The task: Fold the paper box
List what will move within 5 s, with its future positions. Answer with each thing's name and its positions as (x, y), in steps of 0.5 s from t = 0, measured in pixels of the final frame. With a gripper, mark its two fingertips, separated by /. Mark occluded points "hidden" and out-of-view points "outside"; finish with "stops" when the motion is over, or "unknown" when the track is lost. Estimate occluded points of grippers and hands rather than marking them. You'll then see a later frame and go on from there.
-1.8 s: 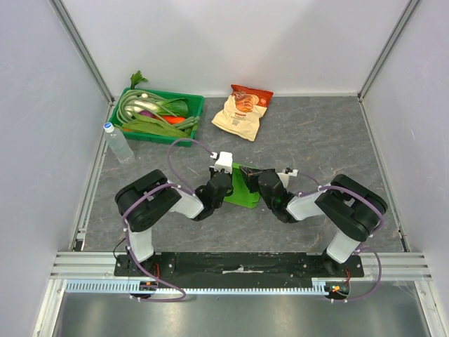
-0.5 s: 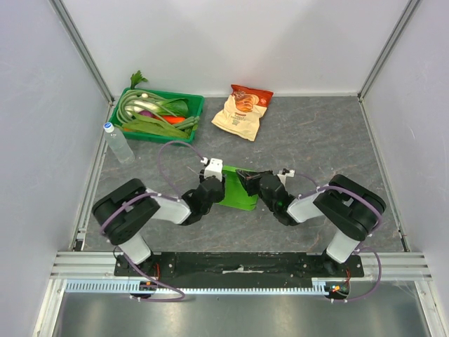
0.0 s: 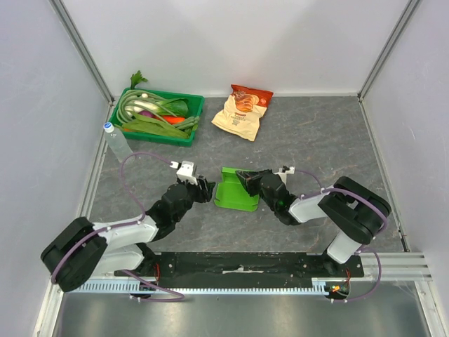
robot's left gripper: (202, 179)/(214, 182) (203, 181)/(215, 184) (208, 162)/(221, 163) (220, 168)/(227, 168) (223, 167)/(226, 167) (218, 169)/(226, 169) (223, 170)/(226, 170) (222, 170)/(225, 170) (222, 171)/(225, 171) (218, 175)/(225, 175) (214, 182)/(222, 184)
robot's right gripper: (237, 172)/(237, 172) (237, 172)/(242, 184) (256, 170)/(274, 170) (261, 186)/(277, 182) (256, 177)/(270, 174) (252, 174)/(263, 172) (250, 175)/(259, 174) (248, 175)/(255, 176) (250, 174)/(252, 176) (251, 174)/(251, 174) (250, 168)/(255, 175)

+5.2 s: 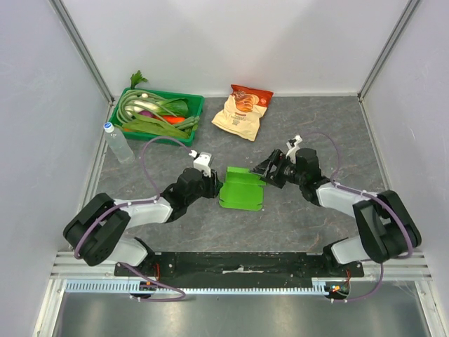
robot's left gripper: (215, 181)/(222, 183) (223, 182)/(231, 185) (224, 178)/(231, 181) (227, 175)/(232, 177) (229, 174)/(229, 174) (230, 174)/(230, 174) (226, 179)/(226, 179) stops
robot's right gripper: (251, 171)/(260, 178) (261, 178)/(275, 180) (264, 189)/(276, 188) (262, 186)/(272, 185) (262, 184)/(274, 184) (262, 186)/(268, 185) (263, 186)/(267, 186) (265, 186)/(269, 186) (270, 189)/(270, 189) (268, 186)/(271, 186) (266, 183)/(270, 183)

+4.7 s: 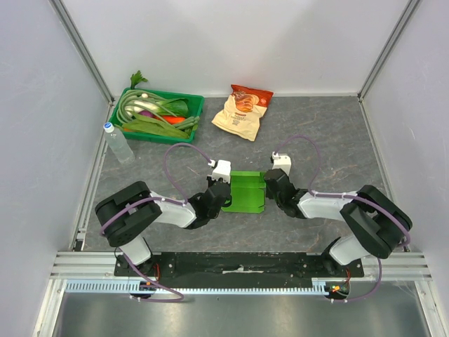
robot's right gripper: (268, 185)/(272, 185) (263, 183)/(266, 182) (251, 183)/(263, 181) (265, 177)/(278, 174) (264, 175)/(268, 172) (263, 179)/(263, 179) (259, 182)/(260, 182) (264, 180)/(277, 178) (283, 188)/(291, 187) (267, 181)/(273, 179) (261, 185)/(267, 184)

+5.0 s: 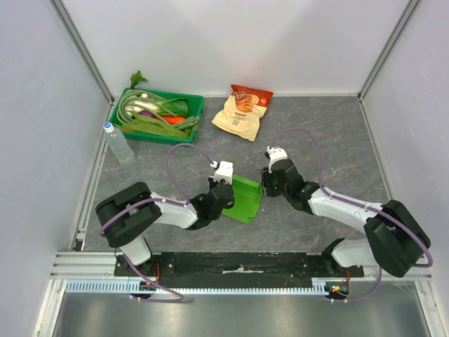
robot's right gripper: (261, 186)/(267, 184) (271, 192)/(279, 191) (261, 189)/(268, 187) (258, 193)/(263, 190) (249, 192)/(255, 189) (249, 194)/(255, 190) (279, 177)/(290, 177) (265, 189)/(273, 186) (258, 185)/(264, 181) (259, 180)/(262, 178) (261, 175)/(261, 175)

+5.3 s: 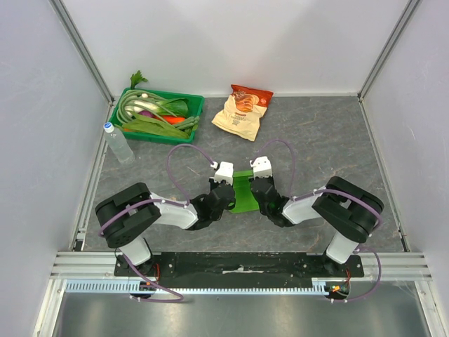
green paper box: (246, 191) (240, 194) (243, 198) (245, 201) (250, 202) (260, 204) (262, 206) (262, 206) (262, 204) (264, 199) (263, 196)
robot's left gripper: (228, 182)/(229, 182) (212, 173)/(224, 175) (232, 174)/(234, 174) (238, 179)/(239, 179) (242, 179)/(243, 179) (244, 186)/(246, 186) (239, 186)/(241, 186) (227, 212)/(231, 214) (243, 228)/(245, 229) (238, 204)/(240, 204) (225, 187)/(231, 187)
robot's right gripper: (259, 176)/(259, 176) (250, 178)/(250, 178) (244, 181)/(244, 181) (244, 179)/(244, 179) (248, 180)/(248, 180) (251, 190)/(261, 185) (258, 193)/(264, 190) (261, 201)/(269, 198) (258, 206)/(266, 204) (254, 207)/(261, 205) (269, 182)/(282, 181)

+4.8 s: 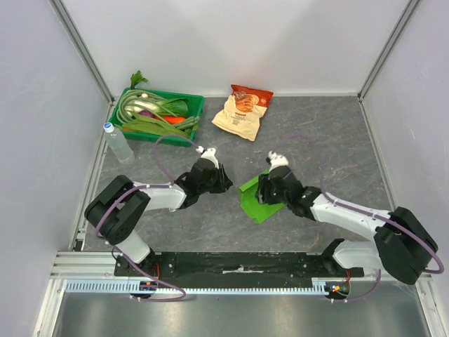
green paper box: (263, 196) (263, 196) (264, 195) (262, 194) (260, 194) (253, 190) (248, 191) (247, 195) (241, 199) stops
robot's left gripper: (228, 183)/(232, 183) (234, 207)/(241, 210) (237, 200)/(244, 203) (237, 198)/(244, 199) (234, 189)/(241, 190) (233, 180)/(236, 181) (232, 176)/(232, 176) (238, 176)/(238, 176) (237, 178)/(237, 178) (234, 176)/(234, 176) (233, 177)/(233, 177)
robot's right gripper: (256, 194)/(266, 193) (271, 183)/(280, 180) (267, 175)/(272, 173) (265, 176)/(270, 174) (263, 177)/(267, 176) (262, 178)/(265, 177) (260, 163)/(277, 160) (245, 168)/(251, 167) (240, 174)/(246, 173) (236, 175)/(240, 175) (236, 176)/(239, 177)

